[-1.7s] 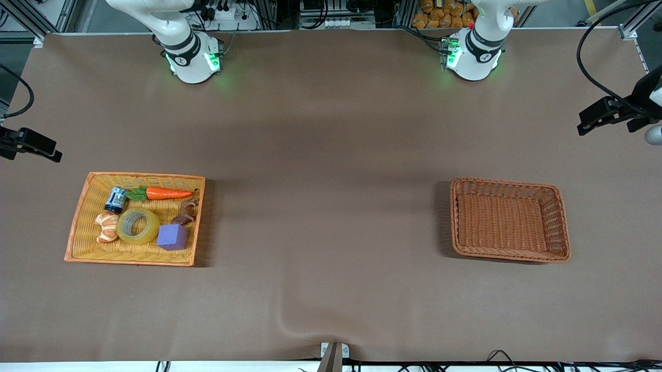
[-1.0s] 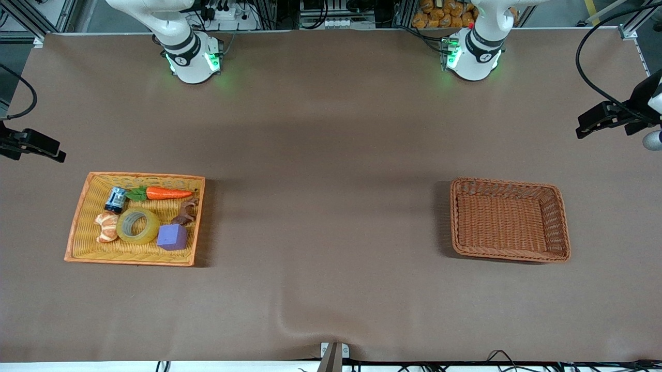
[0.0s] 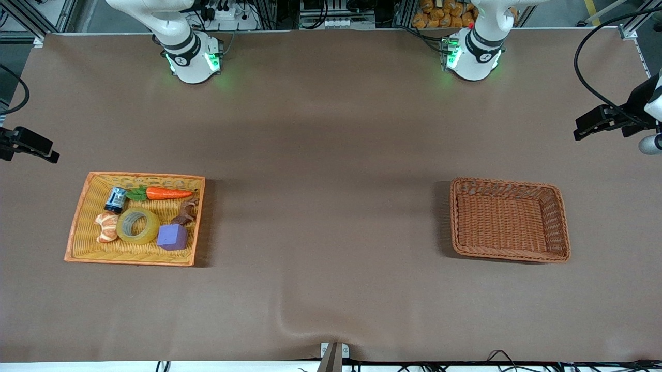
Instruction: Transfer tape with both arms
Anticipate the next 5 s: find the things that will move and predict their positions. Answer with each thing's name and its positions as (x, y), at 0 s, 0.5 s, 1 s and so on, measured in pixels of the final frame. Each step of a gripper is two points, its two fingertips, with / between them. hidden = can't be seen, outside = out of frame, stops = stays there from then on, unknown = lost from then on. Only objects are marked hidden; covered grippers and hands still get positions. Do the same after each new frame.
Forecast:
yellow tape roll: (138, 225) (138, 225) (138, 225) (138, 225) (138, 225) (138, 225) (139, 225) (141, 224) (143, 222) (145, 218) (204, 205)
robot's right gripper: (13, 157)/(55, 159) (9, 154)/(51, 156) (28, 179)/(69, 178) (113, 226)/(141, 213) (135, 235)/(157, 221) (144, 229)/(157, 221) (138, 227)/(155, 216) (139, 220)/(156, 211) (145, 215)/(150, 212) (139, 206)/(145, 203) (206, 191)/(213, 189)

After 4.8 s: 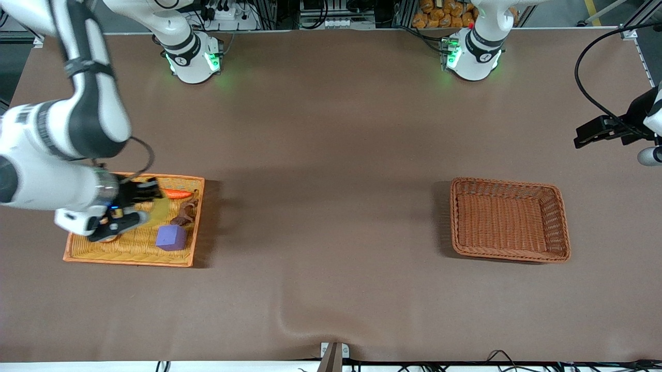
yellow tape roll: (148, 212) (290, 194) (341, 183) (342, 184) (342, 184) (342, 184) (342, 184) (342, 184) (343, 184) (357, 192) (395, 208)
robot's left gripper: (577, 145)/(621, 141) (575, 149)/(619, 145) (575, 149)/(618, 145) (572, 152)/(615, 149) (550, 159)/(588, 156) (439, 187)/(472, 187) (358, 177)/(388, 173) (346, 184)/(373, 178) (348, 183)/(370, 178) (357, 187)/(364, 185) (410, 204)/(417, 201)
robot's right gripper: (155, 197)/(162, 194) (302, 186)/(309, 186) (354, 177)/(360, 177) (330, 182)/(353, 186) (255, 187)/(290, 191) (133, 176)/(169, 177) (38, 149)/(80, 149) (28, 136)/(68, 138) stops

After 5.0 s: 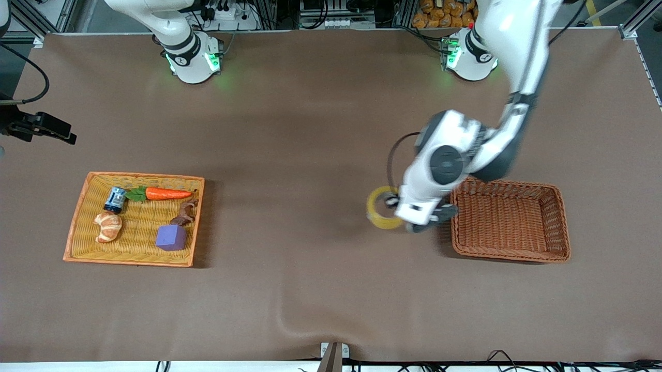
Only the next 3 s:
yellow tape roll: (386, 208) (483, 212) (498, 217) stops
robot's left gripper: (401, 203)/(407, 200) (500, 211)/(507, 209) (509, 215)/(515, 214) (520, 231)/(542, 227) (562, 193)/(605, 188) (559, 147)/(605, 142) (570, 137)/(616, 134)

